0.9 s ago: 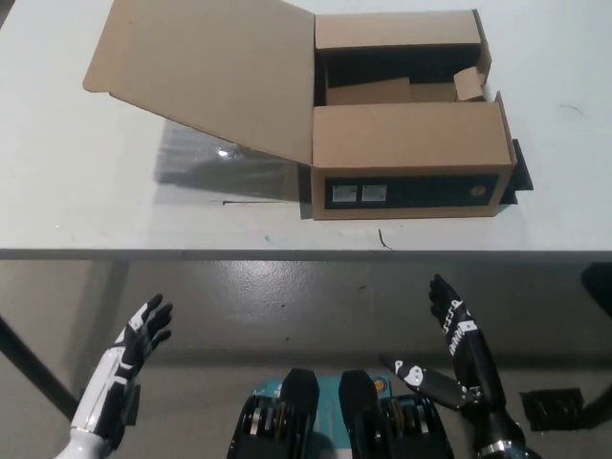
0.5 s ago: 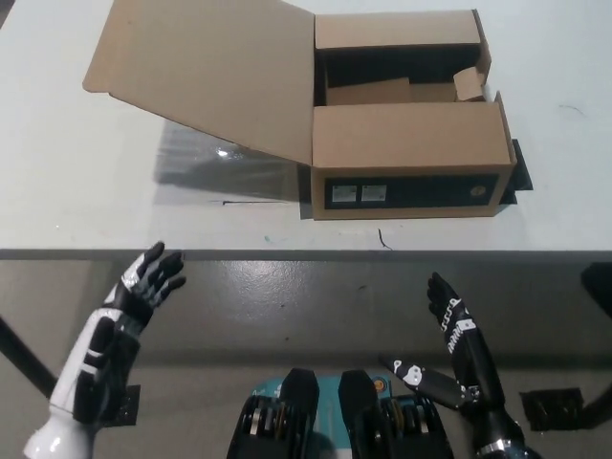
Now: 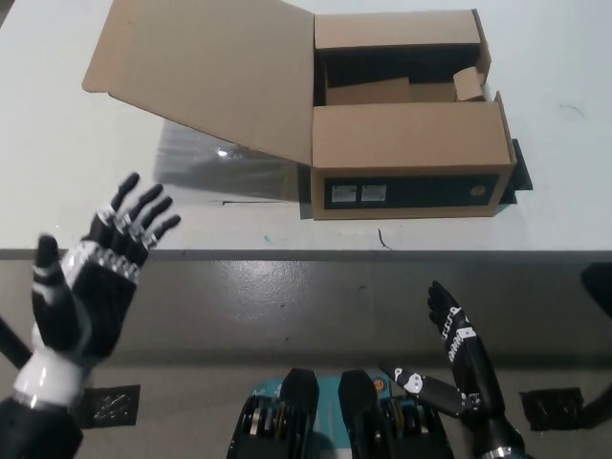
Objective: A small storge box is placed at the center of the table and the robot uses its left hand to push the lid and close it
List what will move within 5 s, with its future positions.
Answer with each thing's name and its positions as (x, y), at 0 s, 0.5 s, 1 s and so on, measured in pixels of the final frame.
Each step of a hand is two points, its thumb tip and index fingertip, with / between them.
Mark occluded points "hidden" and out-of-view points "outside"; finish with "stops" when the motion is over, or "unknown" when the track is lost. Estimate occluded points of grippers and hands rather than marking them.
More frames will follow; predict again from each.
brown cardboard box with hinged lid: (320, 101) (320, 101) (320, 101) (320, 101) (392, 109) (413, 106) (414, 109) stops
left robot hand: (47, 237)/(135, 175) (18, 176)/(113, 146) (51, 157)/(144, 141) (105, 99)/(185, 111) (175, 17)/(261, 28) (283, 0)/(360, 9) (344, 47)/(405, 72) (325, 55)/(389, 80) (261, 112)/(344, 106) (215, 212)/(288, 183) (213, 309)/(251, 283)
right robot hand: (382, 366)/(435, 282) (383, 367)/(437, 284) (383, 369)/(439, 287) (383, 368)/(439, 286) (383, 368)/(438, 286) (379, 369)/(434, 285) (376, 372)/(430, 284) (374, 372)/(428, 284) (374, 371)/(427, 284) (377, 372)/(430, 284) (388, 382)/(443, 294)

